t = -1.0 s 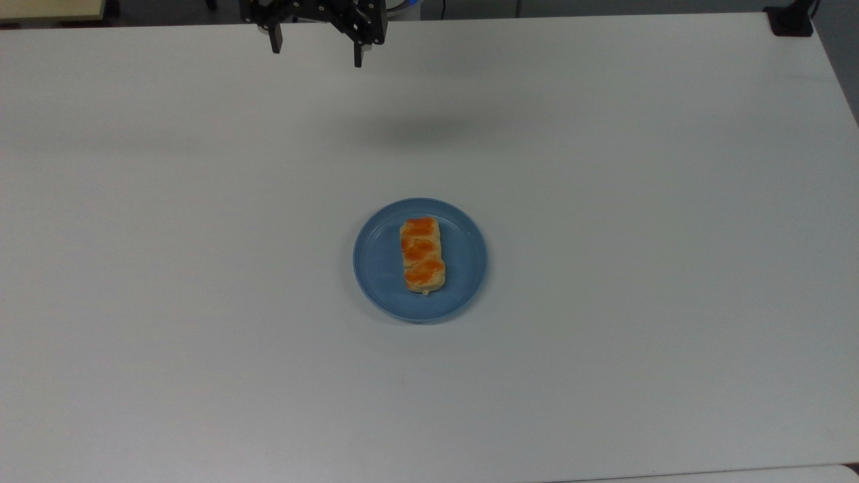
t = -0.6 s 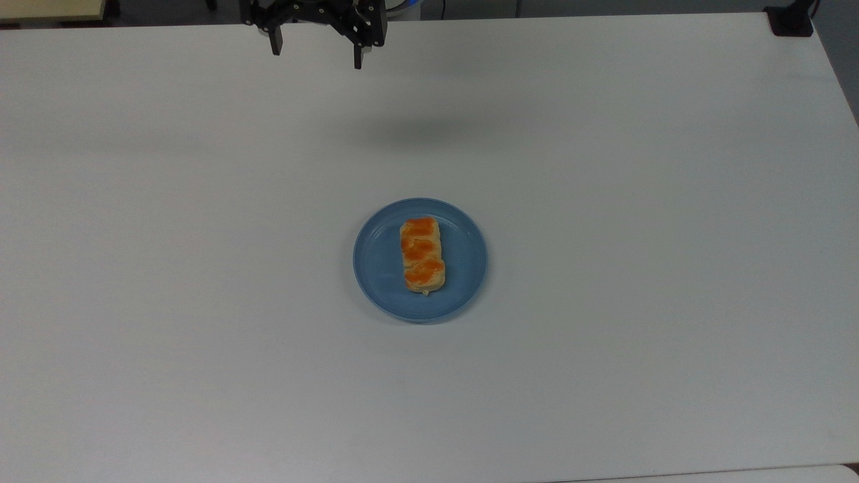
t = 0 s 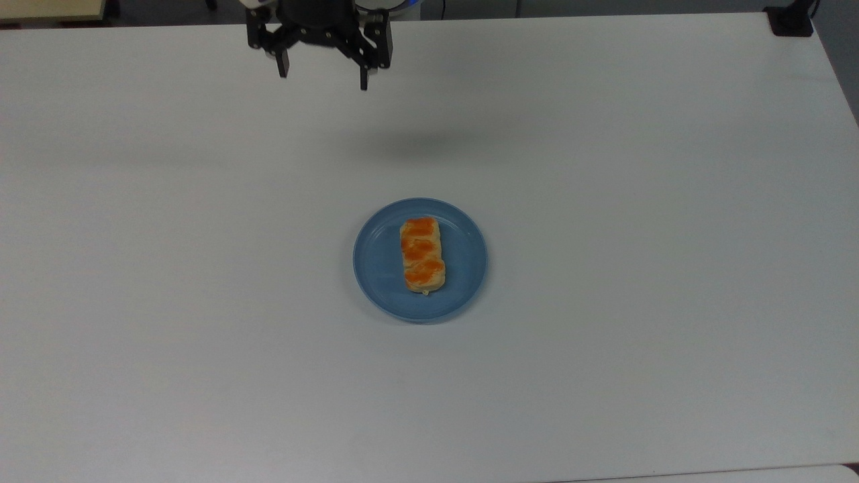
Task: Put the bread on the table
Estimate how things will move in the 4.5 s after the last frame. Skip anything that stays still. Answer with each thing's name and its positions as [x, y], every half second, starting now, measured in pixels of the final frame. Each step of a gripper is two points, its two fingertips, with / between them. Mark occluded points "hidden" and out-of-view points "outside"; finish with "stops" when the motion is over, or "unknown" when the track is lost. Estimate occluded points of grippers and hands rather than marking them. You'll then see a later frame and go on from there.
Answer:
golden braided bread: [423, 255] [423, 255] [423, 255] [425, 256] [426, 259] [420, 259] [344, 249] [251, 248] [220, 252] [219, 254]
gripper: [288, 72]/[360, 83] [358, 159]/[425, 161] [390, 229]/[450, 228] [396, 252]/[452, 250] [412, 258]/[439, 257] [409, 259]/[433, 258] [346, 248]/[371, 248] [231, 238]/[258, 239] [199, 249]/[246, 252] [267, 209]/[335, 212]

